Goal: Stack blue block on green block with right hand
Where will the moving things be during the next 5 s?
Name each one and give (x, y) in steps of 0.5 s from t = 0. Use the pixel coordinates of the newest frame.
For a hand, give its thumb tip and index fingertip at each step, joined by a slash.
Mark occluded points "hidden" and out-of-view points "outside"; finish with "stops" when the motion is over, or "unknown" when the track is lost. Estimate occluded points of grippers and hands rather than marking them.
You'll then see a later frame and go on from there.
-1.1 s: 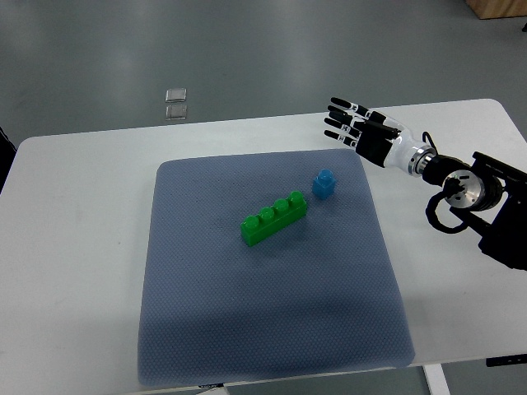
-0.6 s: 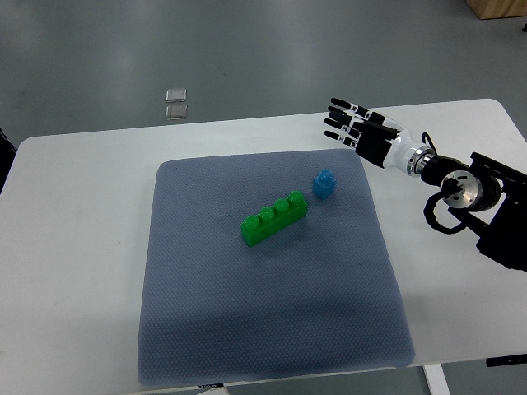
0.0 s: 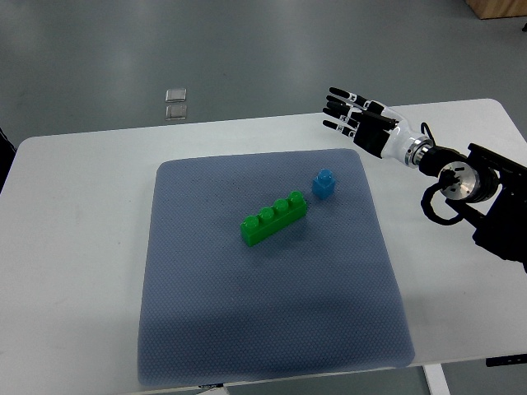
small blue block: (324, 184) (324, 184) (324, 184) (324, 184) (324, 184) (324, 184) (324, 184) (324, 184) (325, 183) (305, 174) (275, 181)
right robot hand: (349, 118)/(330, 90) (336, 126)/(318, 92) (316, 152)/(304, 118) (334, 189)/(311, 162) (331, 195)/(309, 172) (331, 196)/(311, 177) (331, 195)/(312, 180) (330, 193)/(312, 180) (328, 190)/(312, 180) (309, 182)/(291, 171) (282, 189)/(260, 180)

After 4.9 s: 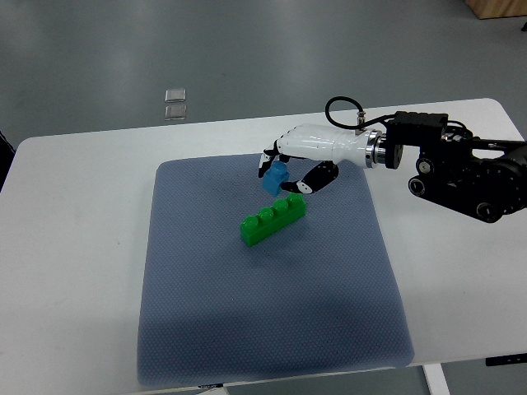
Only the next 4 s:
small blue block: (275, 178) (276, 195) (285, 199) (283, 205) stops
right robot hand: (282, 186)/(260, 176) (282, 202)/(261, 194) (291, 205)/(270, 198) (289, 211)/(268, 204) (288, 212)/(268, 205) (292, 212)/(269, 203) (296, 216)/(265, 197) (284, 192)/(260, 161) (299, 147)/(292, 118)

